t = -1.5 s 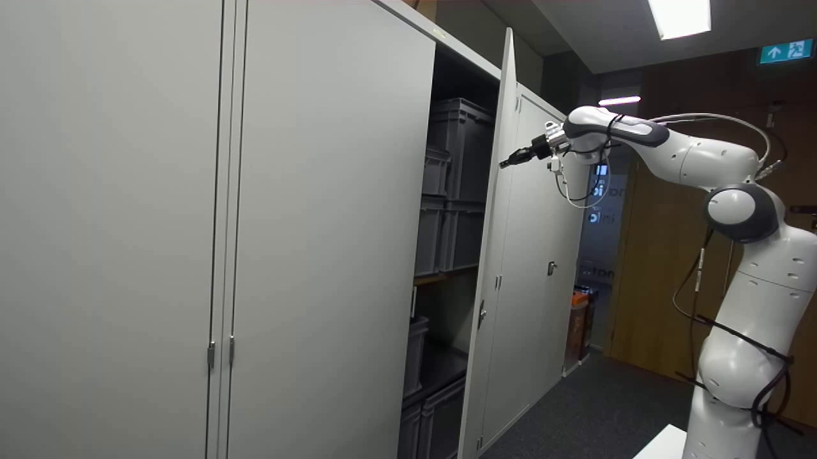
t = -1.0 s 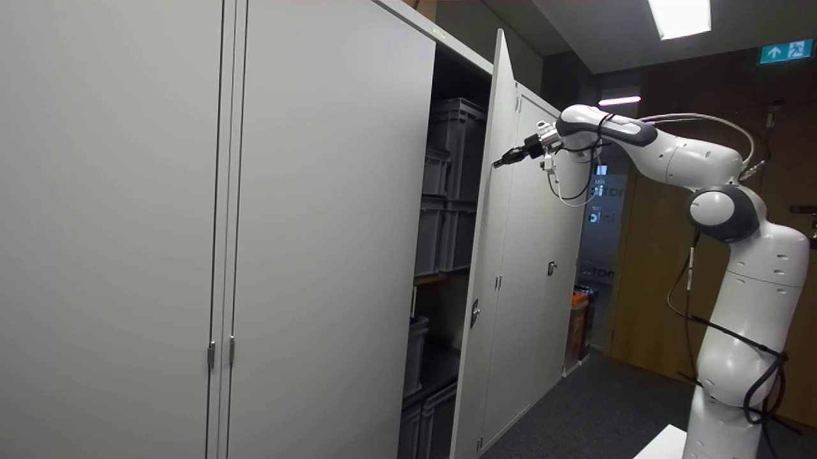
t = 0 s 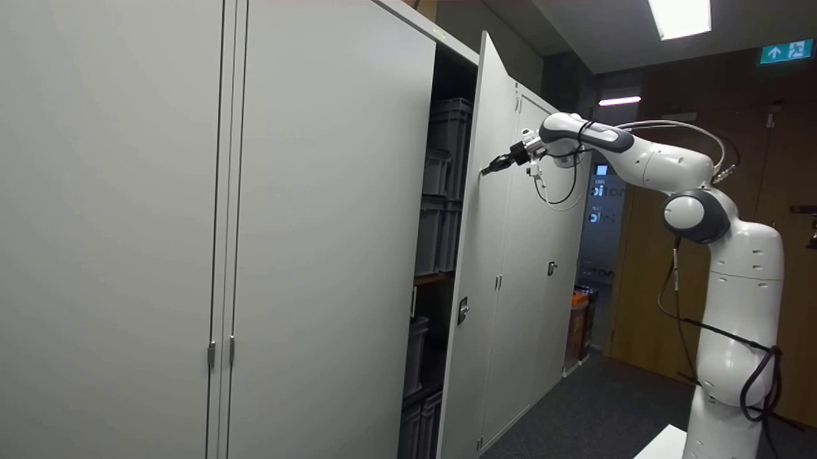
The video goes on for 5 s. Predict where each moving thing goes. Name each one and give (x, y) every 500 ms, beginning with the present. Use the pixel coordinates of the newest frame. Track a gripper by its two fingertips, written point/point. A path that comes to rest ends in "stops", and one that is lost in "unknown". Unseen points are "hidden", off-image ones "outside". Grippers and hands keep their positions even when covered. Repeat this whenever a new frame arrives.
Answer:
light grey cabinet door: (480, 277) (479, 277) (478, 277) (477, 277) (477, 277) (476, 277) (473, 277) (470, 276) (468, 275) stops
gripper: (481, 174)/(481, 174) (477, 179)/(477, 179) (477, 180)/(477, 179) (477, 180)/(477, 179) (477, 180)/(477, 180) (474, 182)/(474, 182) (465, 191)/(465, 191) (460, 195)/(459, 195) (453, 195)/(453, 195) (448, 196)/(448, 196) (445, 197)/(445, 197)

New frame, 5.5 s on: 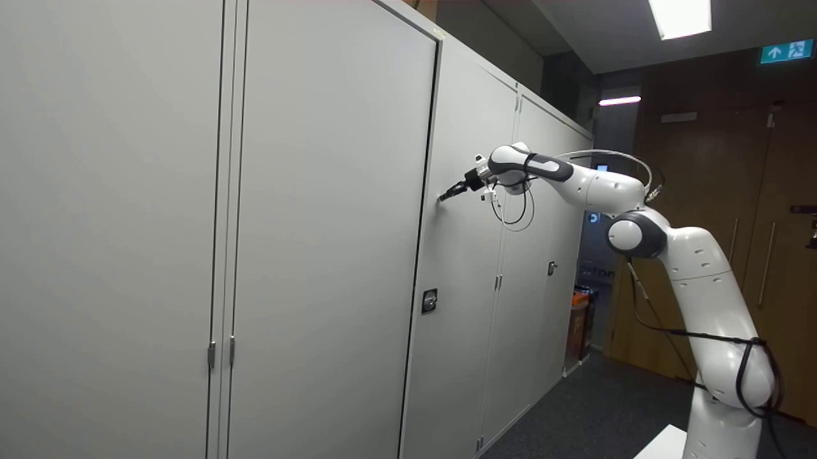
gripper: (440, 199)/(440, 199) (436, 200)/(436, 200) (436, 200)/(436, 200) (435, 201)/(435, 201) (435, 201)/(435, 201) (435, 200)/(435, 200) (436, 195)/(436, 195) (440, 187)/(440, 187) (447, 184)/(447, 184) (458, 189)/(458, 189) (469, 204)/(469, 204)

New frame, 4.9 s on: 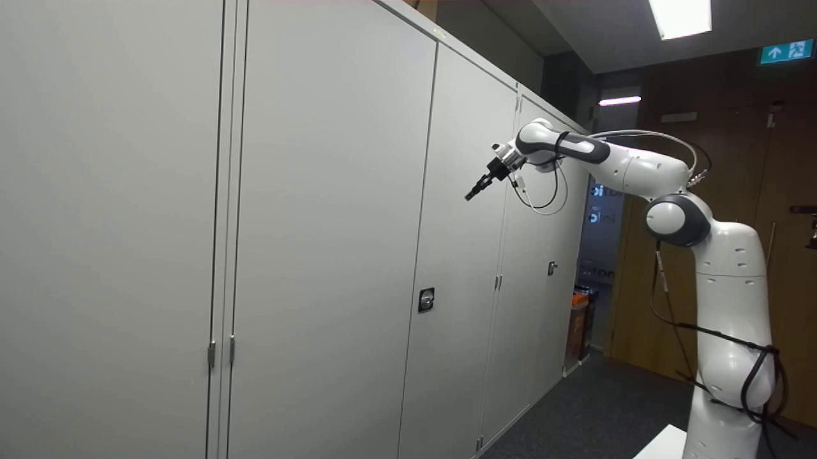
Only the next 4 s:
gripper: (466, 199)/(466, 199) (475, 216)/(475, 216) (482, 241)/(482, 241) (496, 256)/(496, 256) (513, 272)/(513, 272) (529, 283)/(529, 283) (540, 287)/(540, 287) (546, 285)/(540, 286) (550, 277)/(539, 281)

